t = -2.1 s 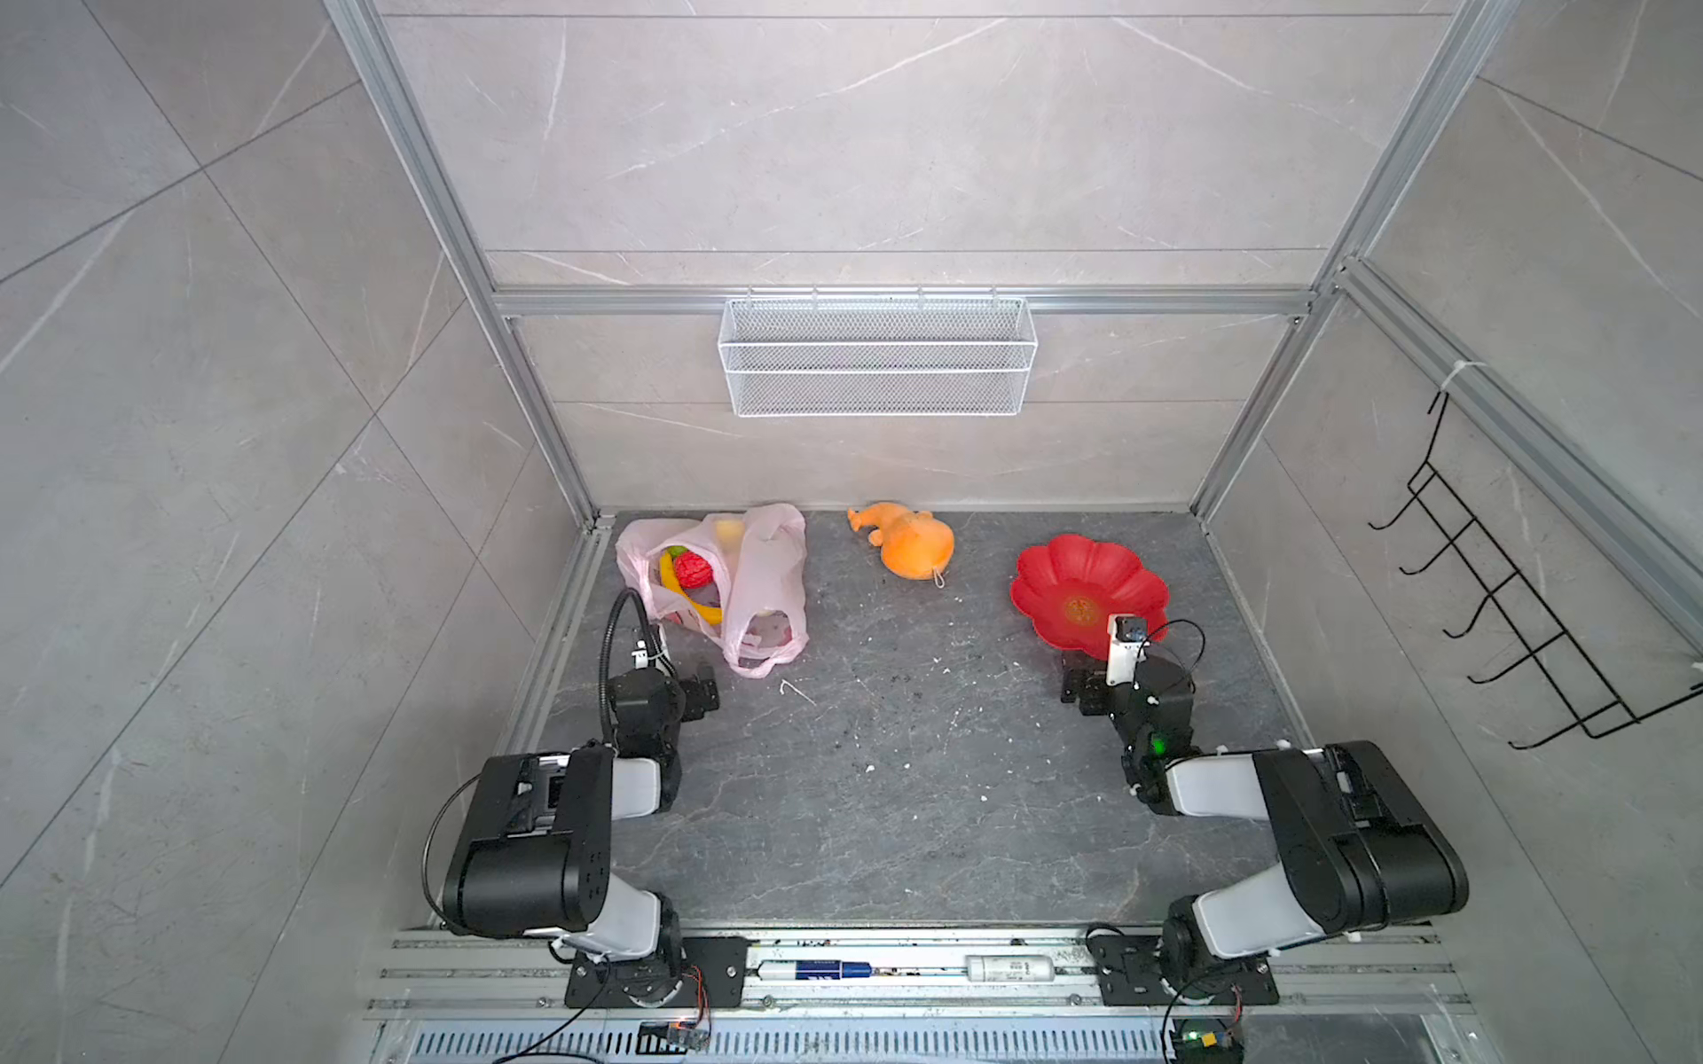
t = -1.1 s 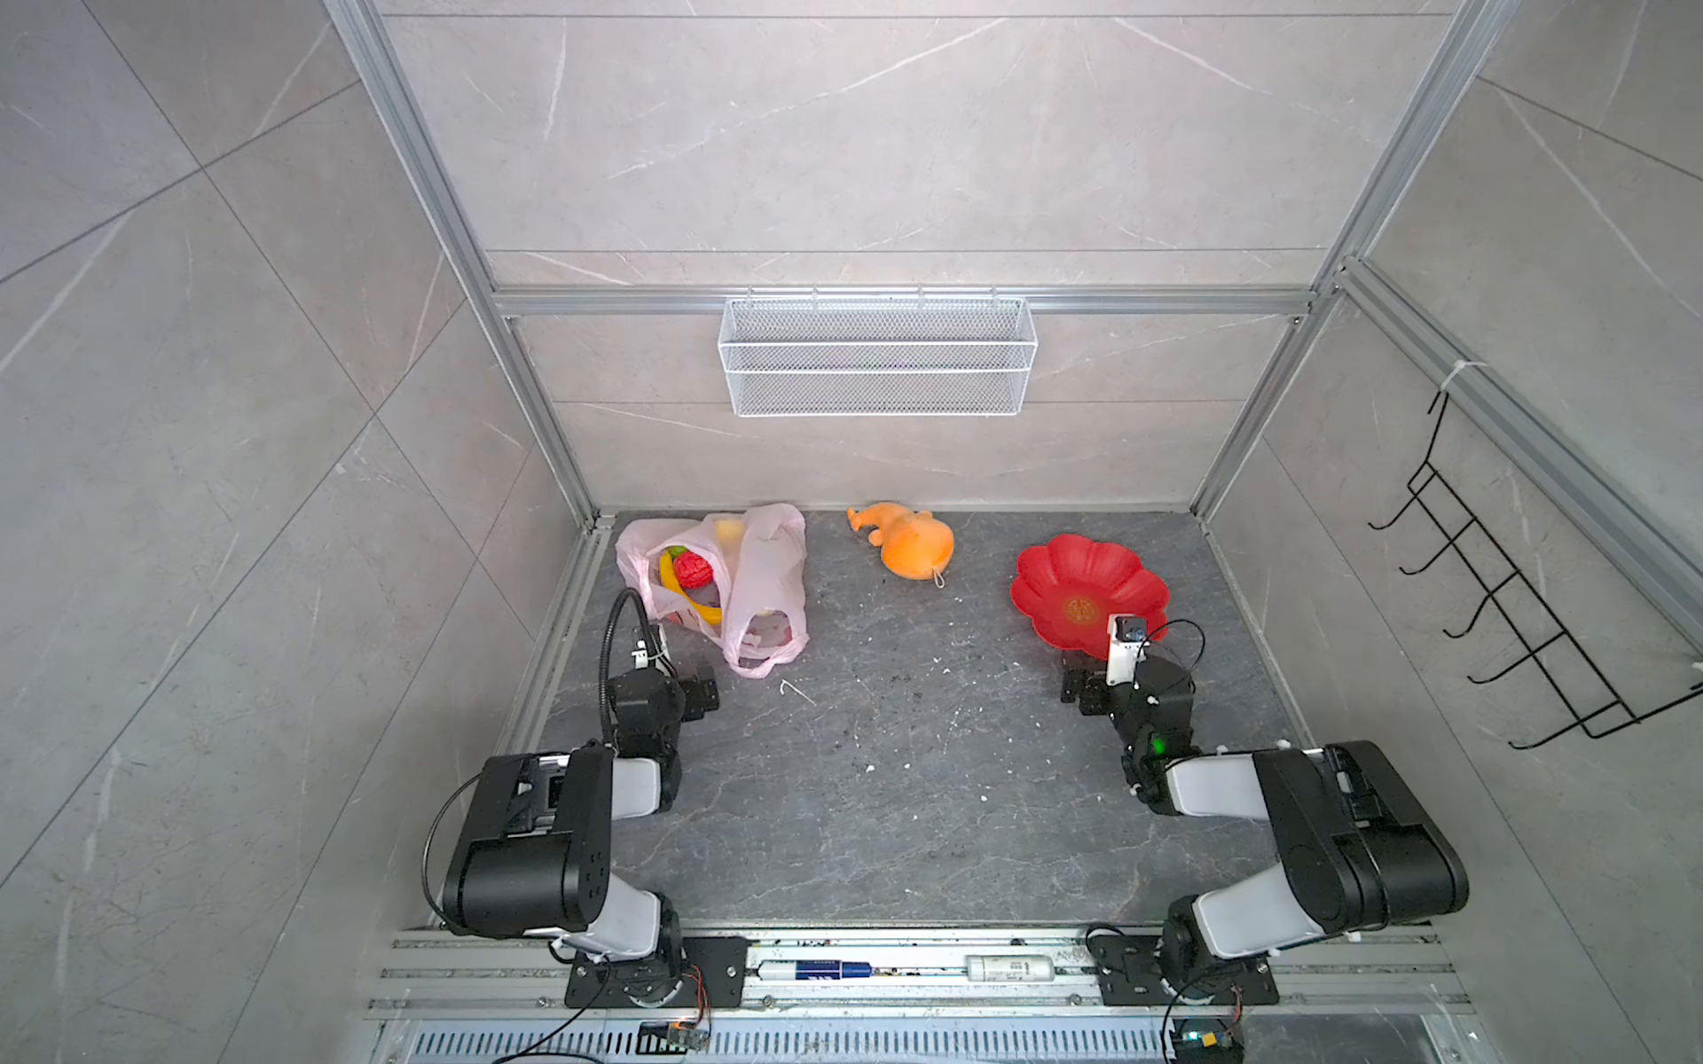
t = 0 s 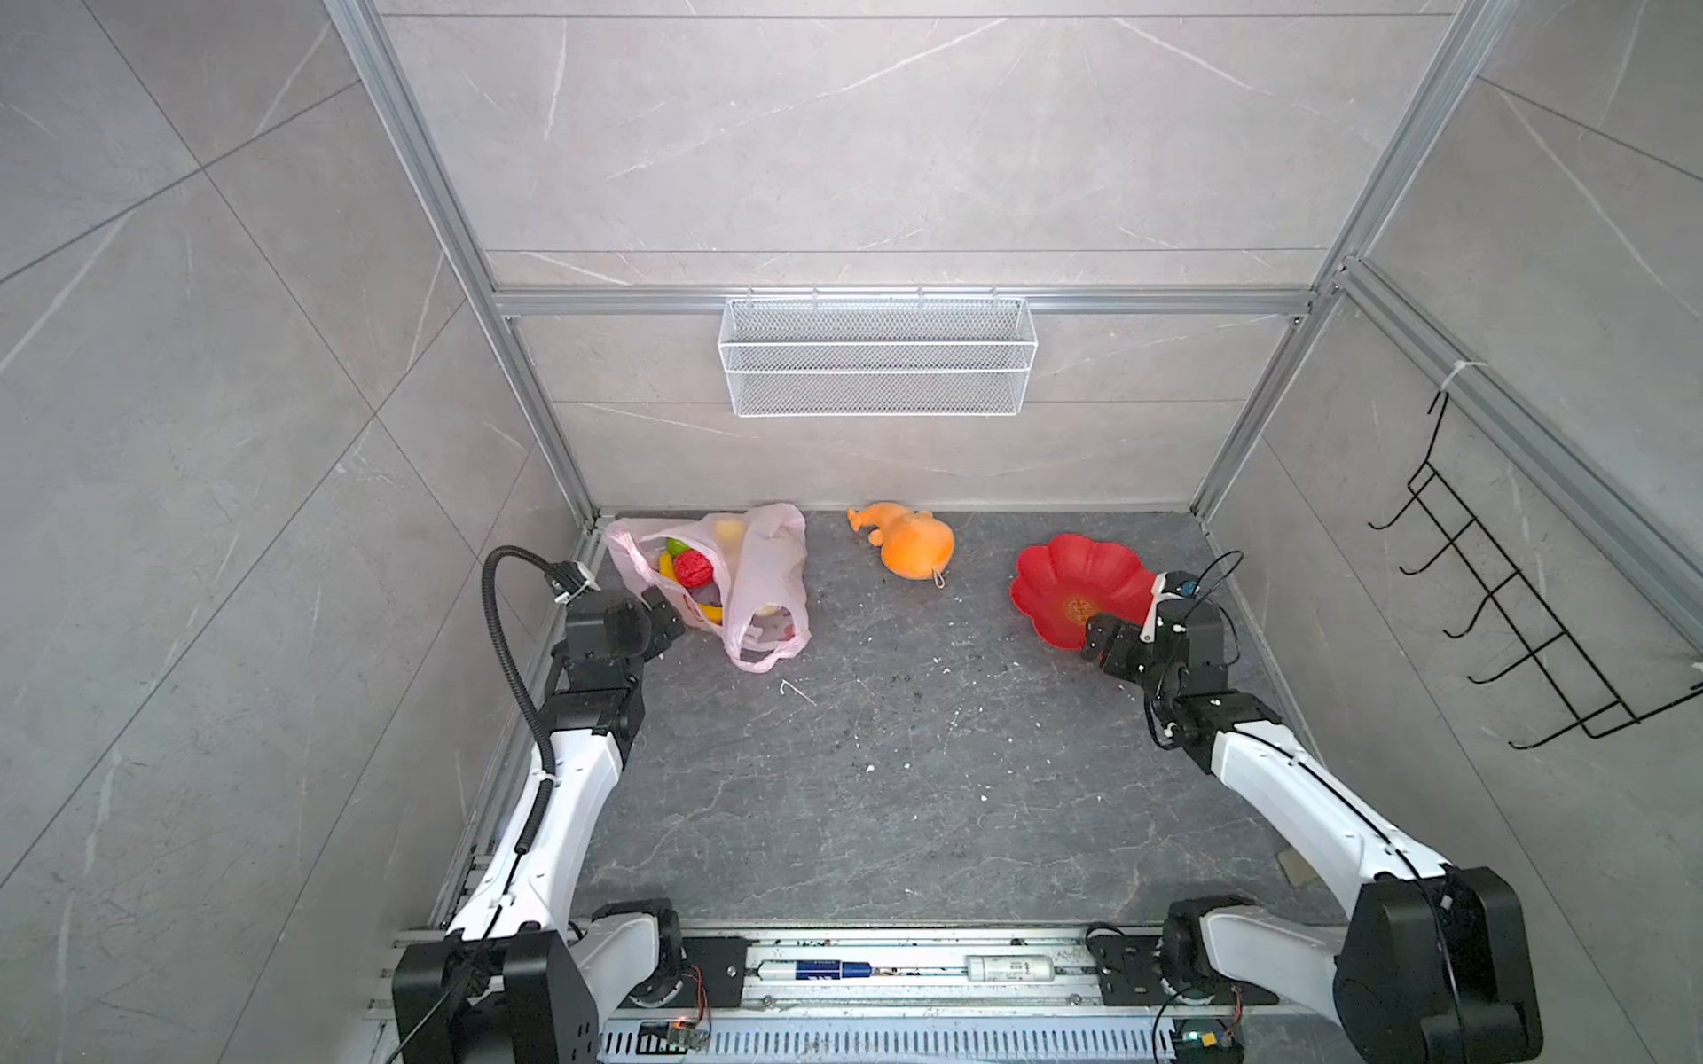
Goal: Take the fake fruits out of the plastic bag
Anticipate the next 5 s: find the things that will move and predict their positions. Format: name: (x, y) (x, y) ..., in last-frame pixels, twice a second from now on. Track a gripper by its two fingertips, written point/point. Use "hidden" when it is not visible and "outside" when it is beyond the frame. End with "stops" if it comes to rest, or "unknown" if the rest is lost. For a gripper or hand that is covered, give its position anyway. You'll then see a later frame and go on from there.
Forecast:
red flower-shaped bowl: (1088, 593) (1088, 593) (1088, 593) (1087, 595) (1084, 598) (1062, 616) (1034, 679) (1030, 715) stops
robot's left gripper: (595, 631)/(658, 594) (681, 671)/(750, 646) (739, 648)/(817, 641) (771, 629)/(850, 627) (768, 627)/(846, 625) (745, 645)/(824, 641) (707, 640)/(790, 634) (675, 637)/(759, 625) (604, 620)/(692, 599) (587, 631)/(648, 616) (613, 612)/(632, 606)
robot's right gripper: (1089, 621)/(1151, 641) (1103, 641)/(1143, 665) (1149, 644)/(1178, 669) (1132, 632)/(1155, 654) (1128, 640)/(1138, 650) (1122, 641)/(1125, 644) (1092, 714)/(1095, 716) (1100, 743)/(1110, 751) (1113, 707)/(1143, 725) (1044, 662)/(1076, 665) (876, 669)/(908, 646)

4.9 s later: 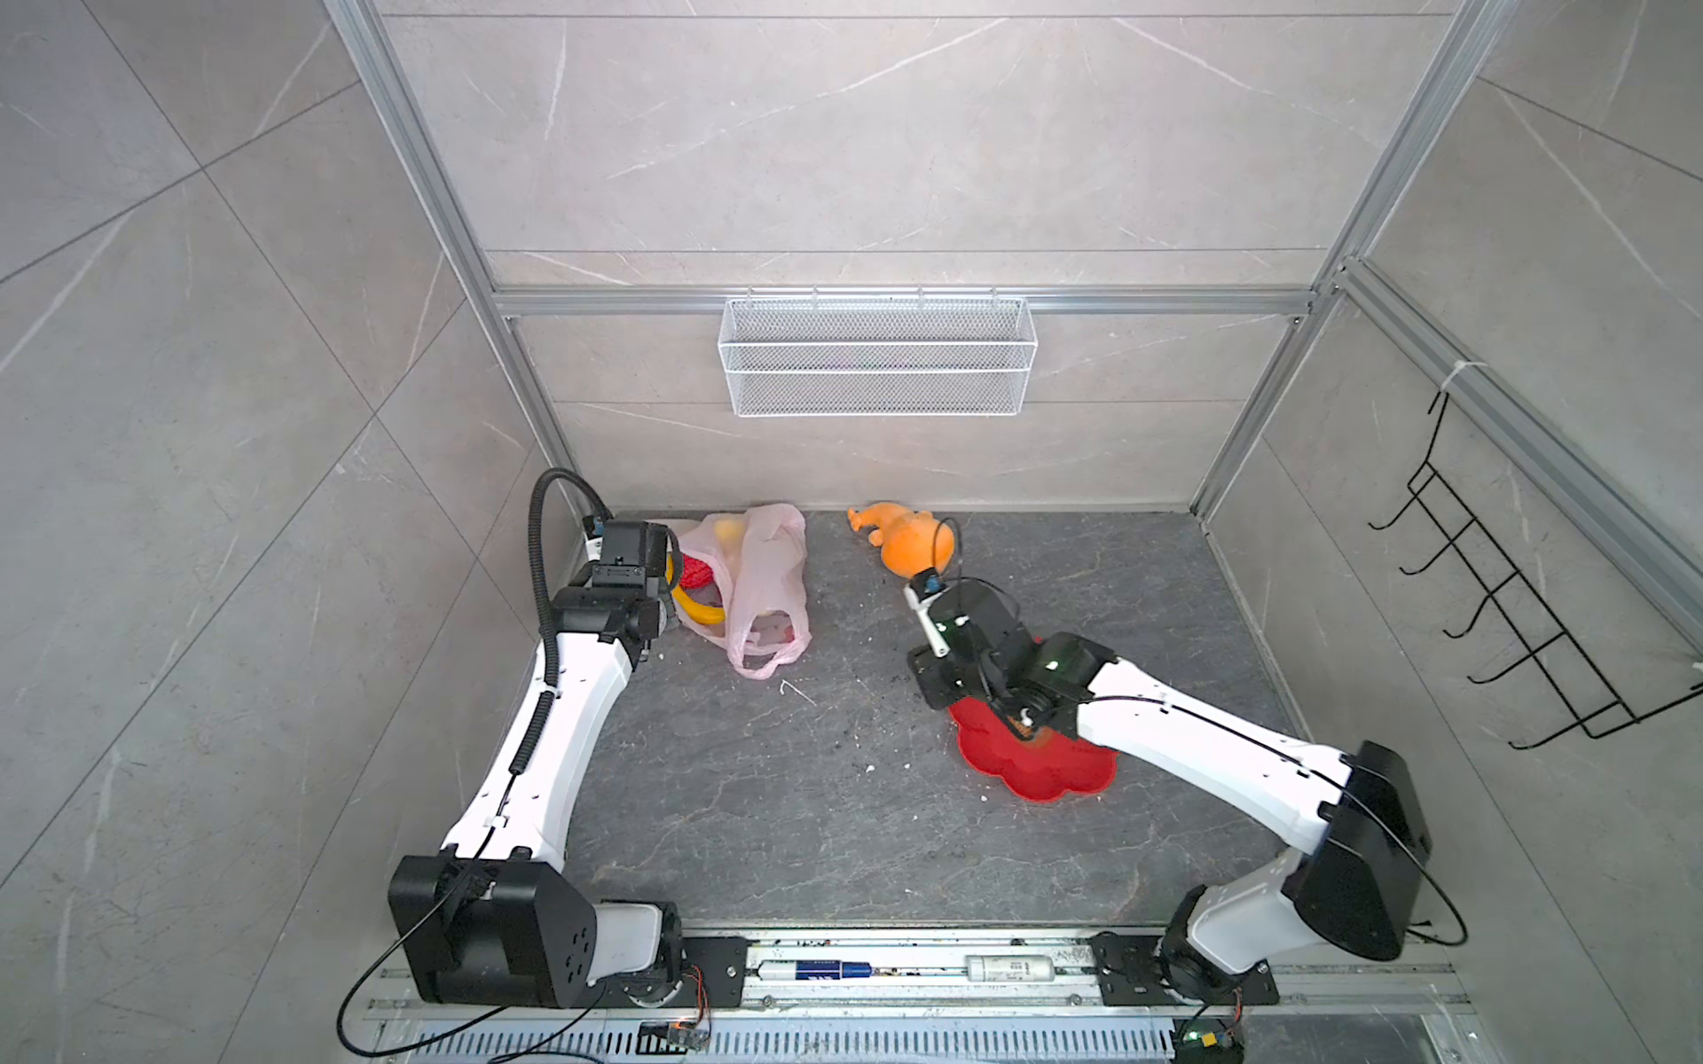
pink plastic bag: (724, 583) (726, 585) (735, 588) (735, 588) (735, 588) (735, 588) (747, 608) (796, 646) (817, 660) stops
beige fake fruit: hidden hidden hidden hidden hidden hidden (790, 617) (833, 654) (854, 676) hidden hidden
beige fake fruit: hidden hidden hidden hidden hidden hidden (753, 601) (796, 638) hidden hidden hidden
yellow fake banana: (692, 598) (695, 607) (700, 620) (700, 620) (700, 620) (700, 620) (737, 645) (772, 684) (793, 700) stops
red fake fruit: (692, 569) (693, 579) (694, 593) (694, 593) (695, 594) (697, 596) (715, 616) hidden hidden hidden hidden
robot's left gripper: (606, 615)/(639, 605) (641, 643)/(642, 642) (648, 672)/(649, 672) (647, 676)/(649, 676) (646, 681)/(647, 680) (649, 688)/(650, 688) (721, 706)/(723, 706) (769, 781)/(770, 781) stops
robot's right gripper: (912, 662)/(942, 647) (802, 696)/(827, 647) (774, 704)/(784, 653) (803, 683)/(810, 635) (819, 677)/(821, 658) (823, 651)/(823, 650) (846, 608)/(847, 607) (922, 672)/(924, 672) (950, 696)/(964, 689) (916, 705)/(949, 685) (844, 739)/(855, 731)

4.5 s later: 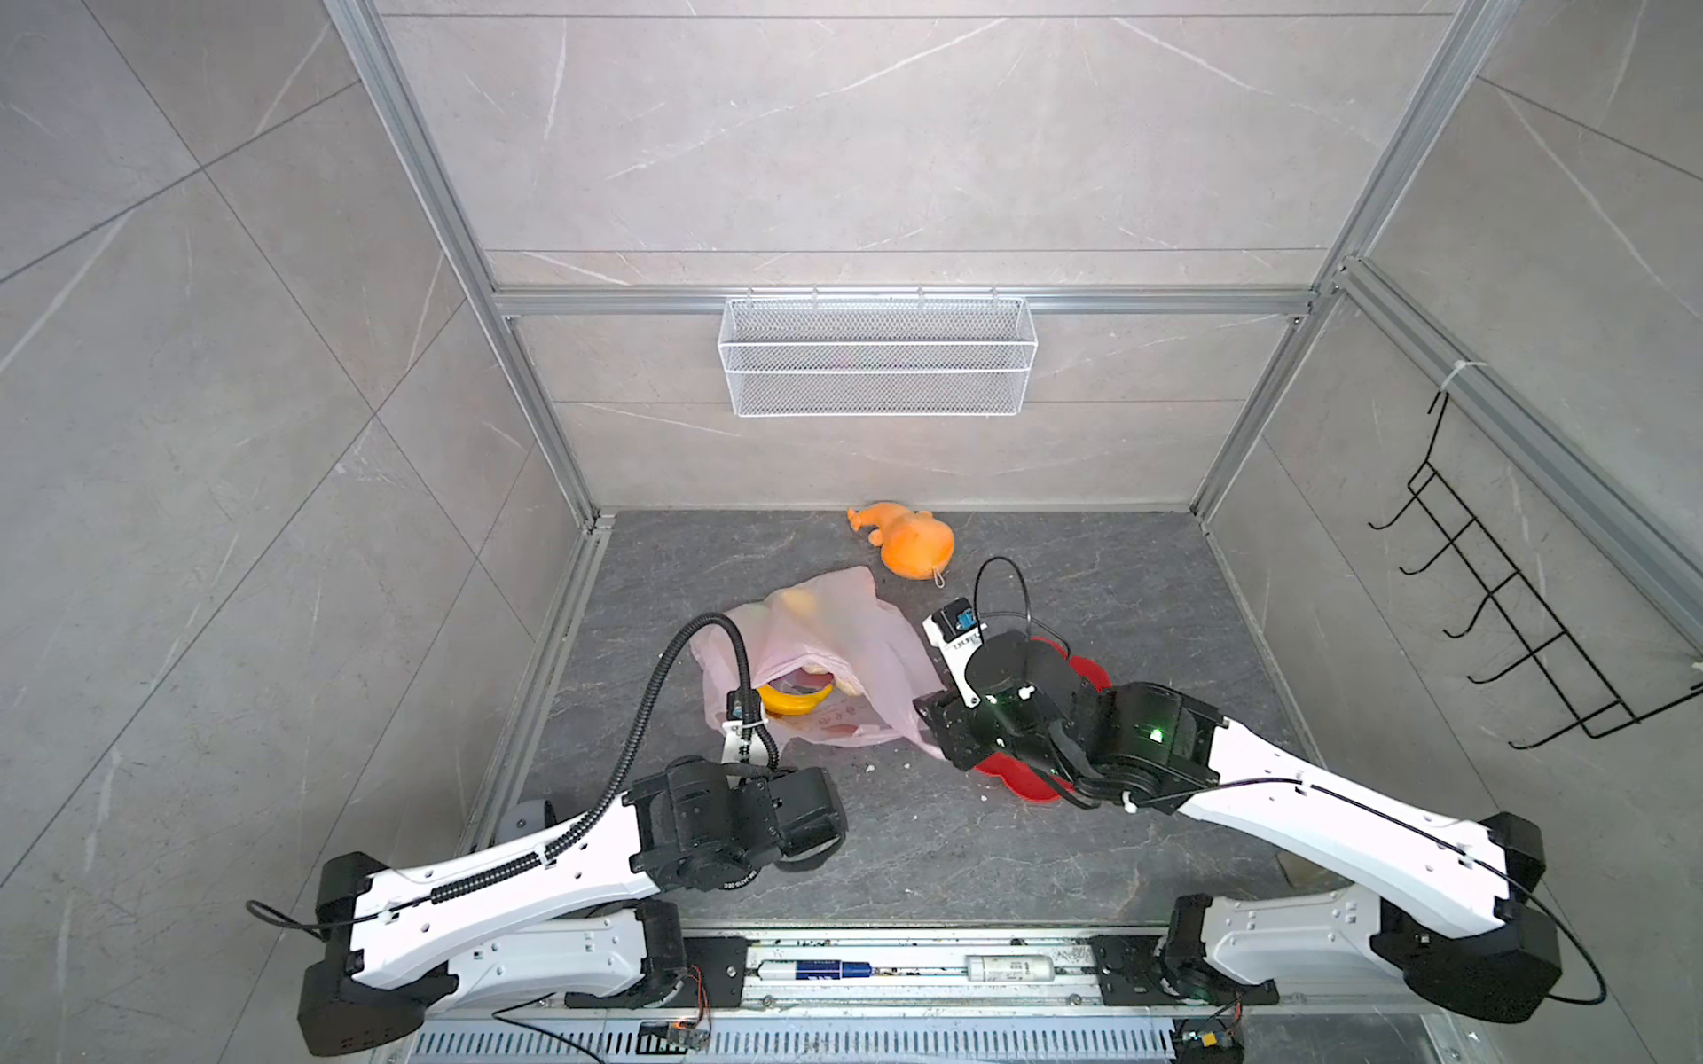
robot's right gripper: (916, 705)/(949, 685) (844, 739)/(855, 731) (862, 726)/(879, 718) (805, 750)/(810, 748) (797, 735)/(801, 734) (803, 720)/(811, 719) (814, 640)/(828, 636) (799, 599)/(816, 592) (809, 598)/(831, 586) (832, 643)/(858, 626) (827, 731)/(840, 725)

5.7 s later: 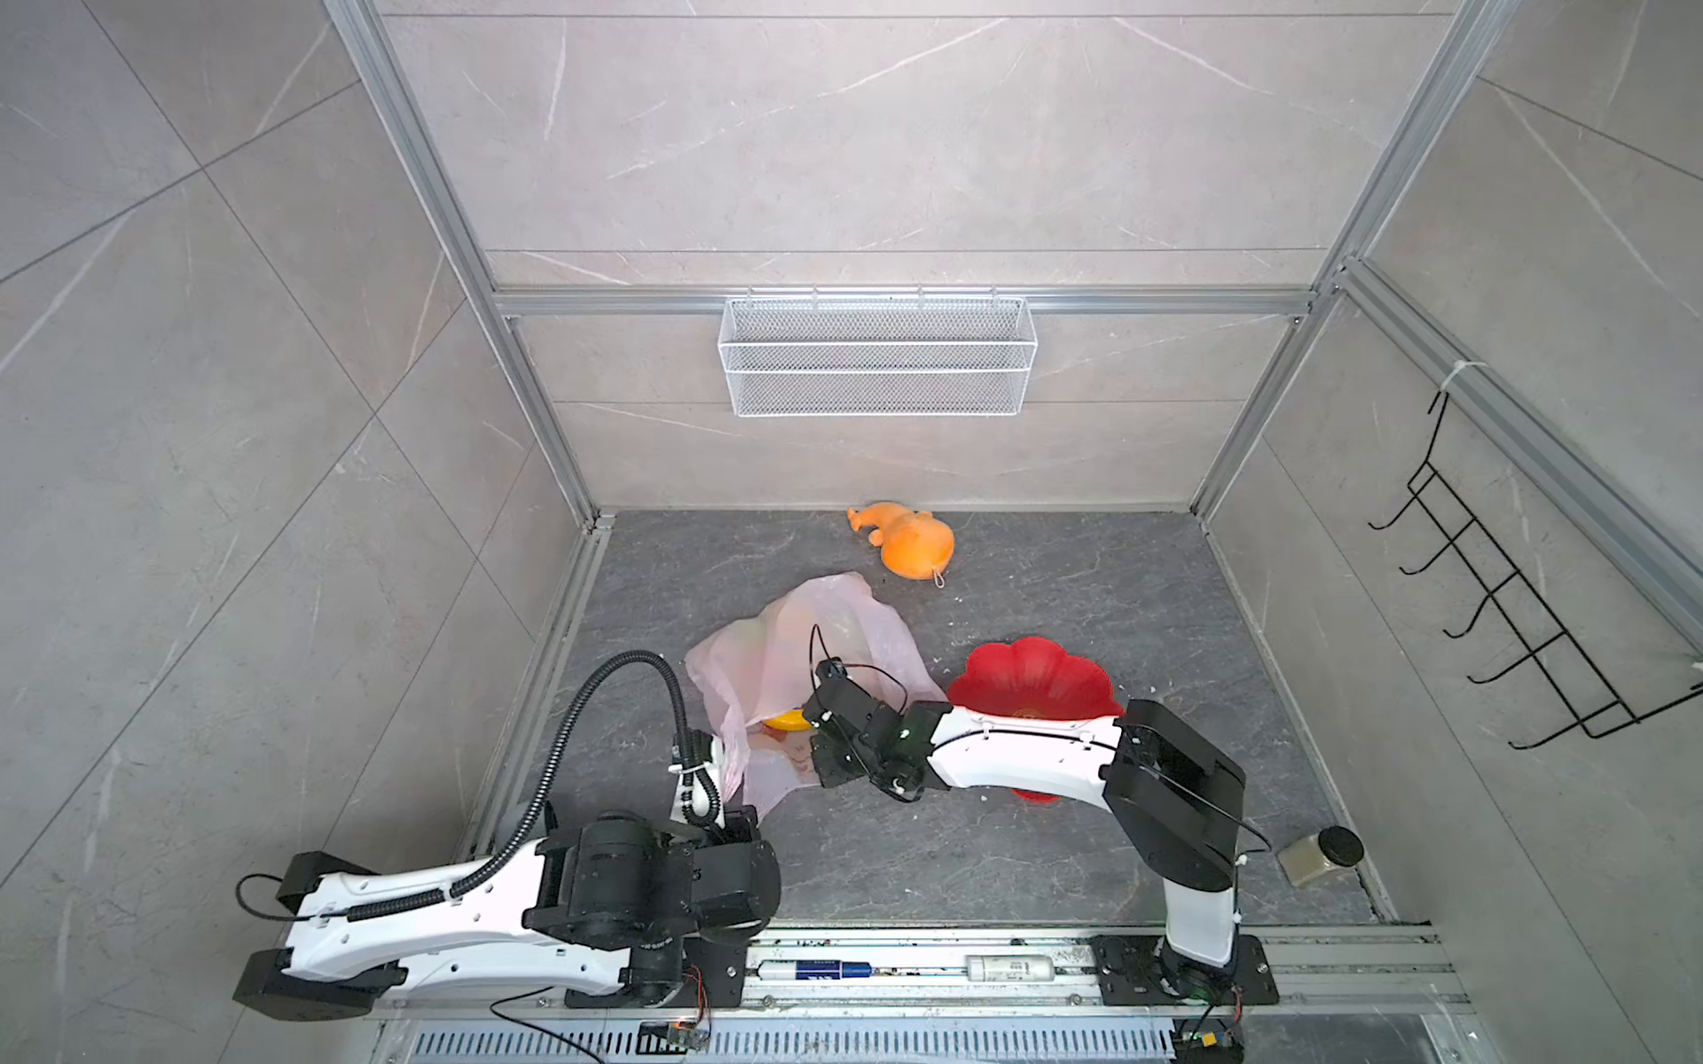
beige fake fruit: hidden hidden hidden hidden hidden hidden hidden hidden (959, 686) (1030, 710) (1025, 726)
robot's left gripper: (743, 819)/(744, 818) (740, 809)/(741, 809) (761, 811)/(763, 811) (776, 794)/(778, 794) (779, 791)/(780, 791) (778, 792)/(780, 792) (787, 795)/(788, 795) (776, 785)/(778, 785) stops
robot's right gripper: (821, 751)/(832, 747) (848, 716)/(869, 710) (834, 669)/(883, 660) (830, 667)/(879, 658) (836, 671)/(883, 662) (843, 669)/(876, 663) (836, 667)/(868, 660) (844, 707)/(877, 694) (967, 677)/(1004, 668) (1020, 707)/(1056, 705) (1009, 717)/(1043, 718)

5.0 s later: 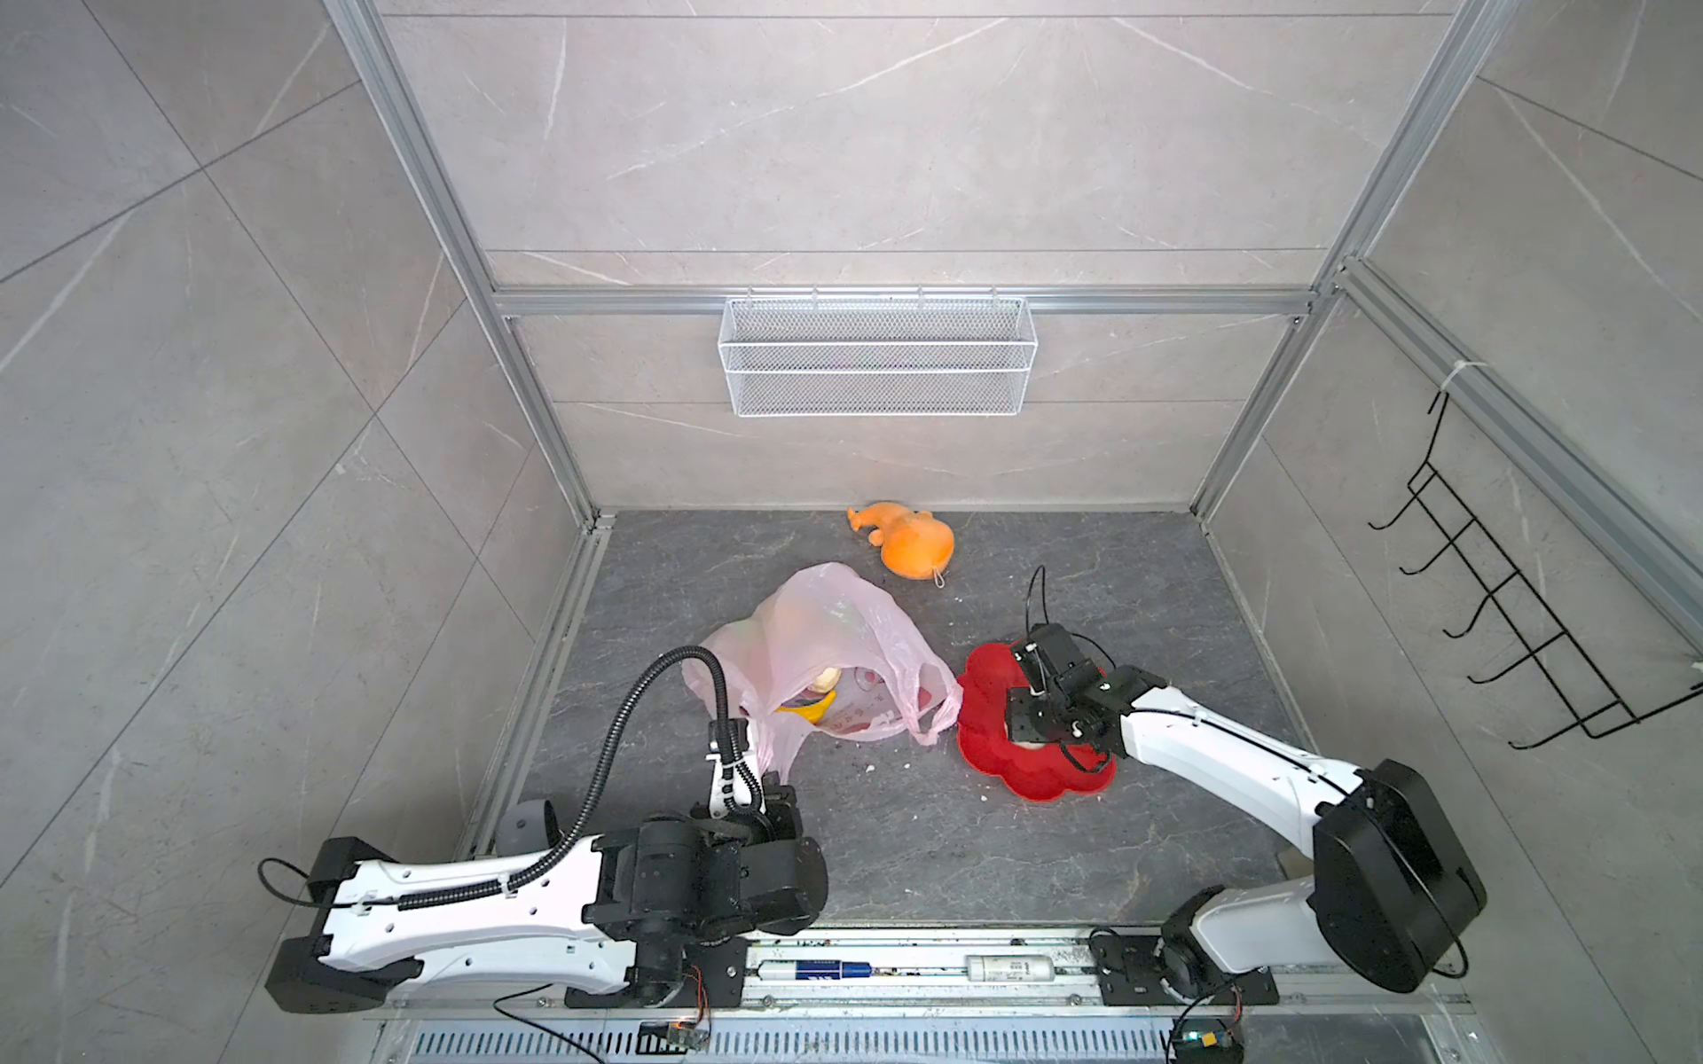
robot's left gripper: (774, 779)/(776, 779) (774, 779)/(776, 779) (774, 779)/(776, 779) (770, 789)/(772, 789) (750, 807)/(751, 807) stops
robot's right gripper: (1009, 717)/(1043, 718) (1005, 721)/(1038, 722) (1002, 720)/(1038, 721) (1006, 726)/(1054, 726) (925, 690)/(944, 682) (827, 719)/(844, 713) (792, 701)/(832, 696) (790, 668)/(841, 671) (790, 666)/(841, 668) (800, 666)/(840, 668) (811, 675)/(844, 673)

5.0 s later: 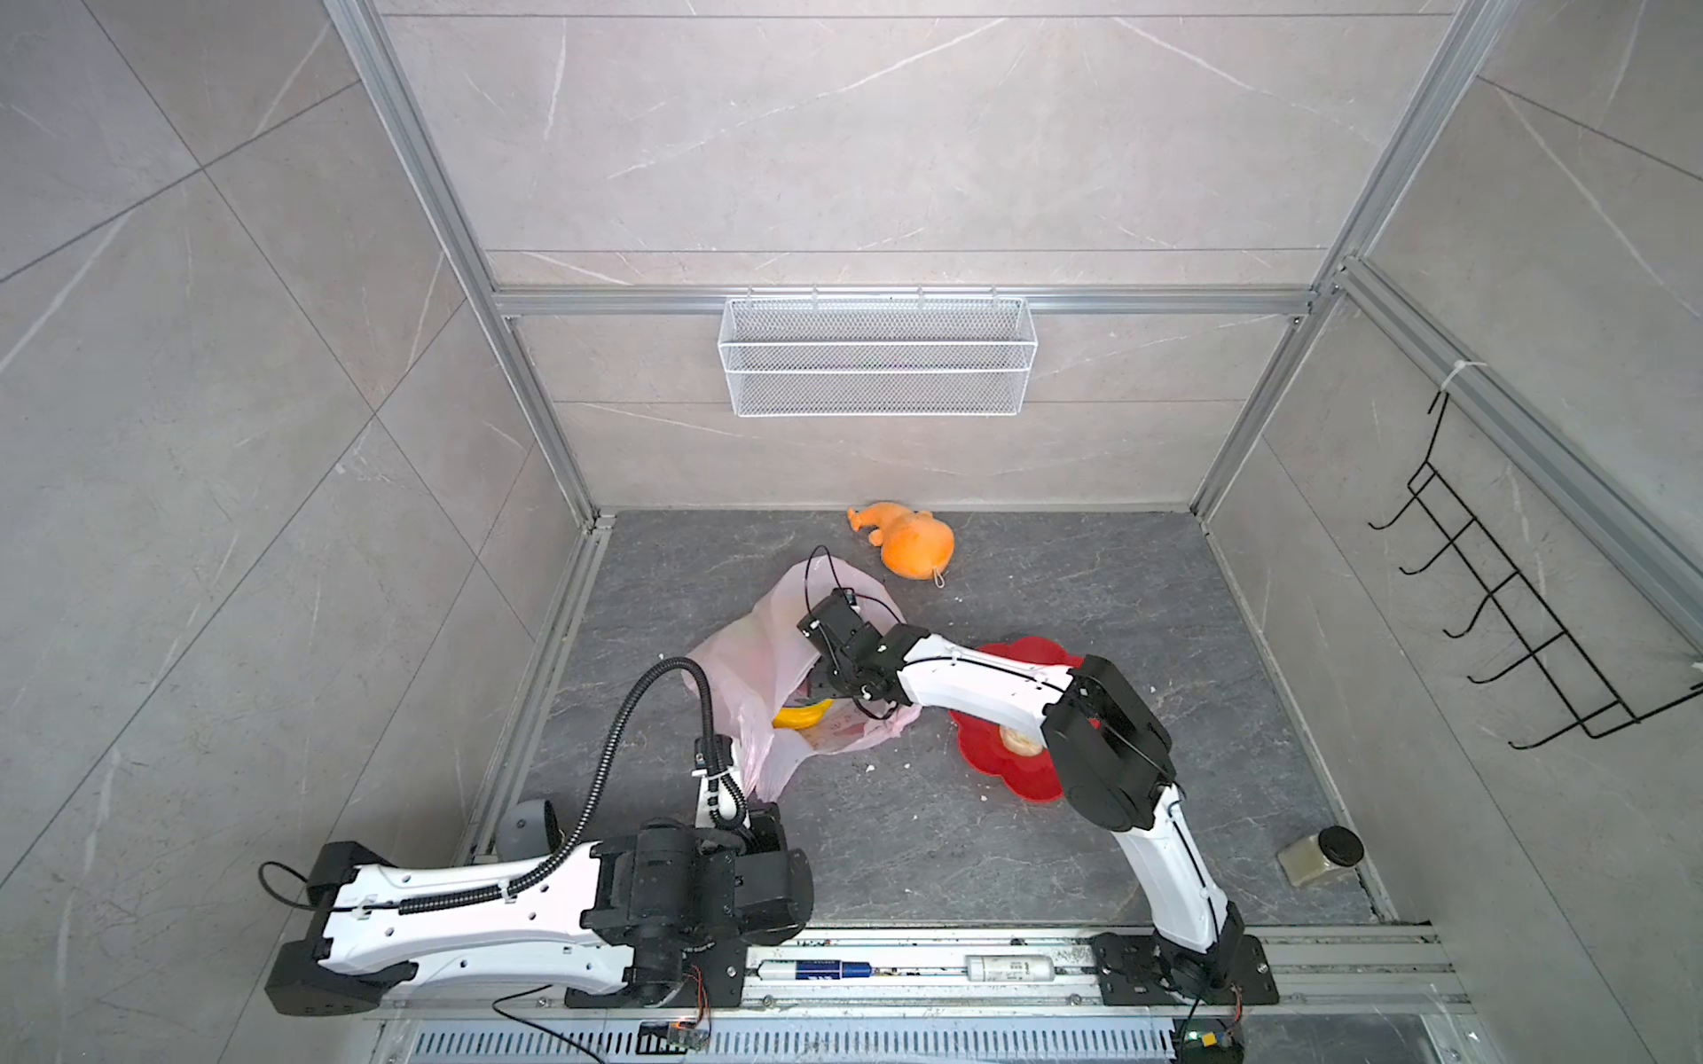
beige fake fruit: hidden (821, 681) (840, 717) (930, 710) (1036, 688) (1069, 714) stops
robot's left gripper: (759, 808)/(760, 808) (737, 800)/(738, 800) (743, 792)/(744, 791) (743, 791)/(745, 791) (738, 789)/(740, 788) (734, 785)/(736, 785) (735, 786)/(736, 785) (733, 786)/(734, 785) (729, 795)/(731, 794) stops
robot's right gripper: (811, 675)/(844, 673) (807, 683)/(840, 676) (824, 740)/(854, 725) (919, 715)/(952, 702) (1038, 685)/(1074, 687) (1054, 718)/(1090, 721) (1048, 721)/(1083, 724) (1044, 715)/(1095, 719) (1012, 667)/(1055, 662) (829, 705)/(857, 689) (794, 733)/(815, 724)

